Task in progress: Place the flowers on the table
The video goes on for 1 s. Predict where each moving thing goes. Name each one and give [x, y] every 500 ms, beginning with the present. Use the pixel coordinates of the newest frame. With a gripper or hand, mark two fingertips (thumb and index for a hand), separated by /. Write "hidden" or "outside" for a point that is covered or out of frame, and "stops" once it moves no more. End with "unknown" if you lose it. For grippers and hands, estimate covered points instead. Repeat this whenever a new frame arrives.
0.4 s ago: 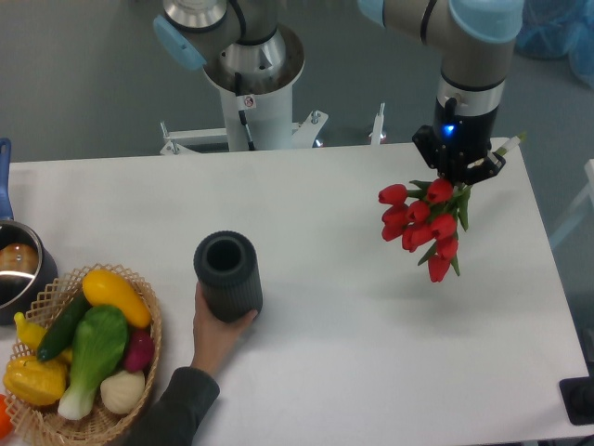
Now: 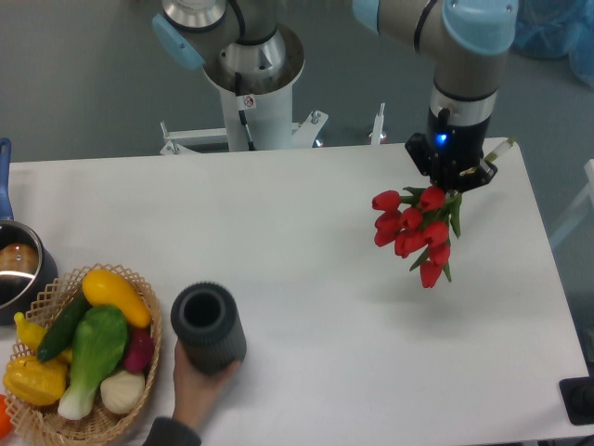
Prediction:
red tulip bouquet: [424, 224] [412, 258] [401, 294]
dark ribbed cylindrical vase: [208, 328] [201, 350] [201, 350]
black robot gripper: [447, 190]/[458, 198] [433, 229]/[444, 236] [422, 265]/[432, 272]
human hand: [239, 362]/[179, 341] [208, 440]/[175, 405] outside

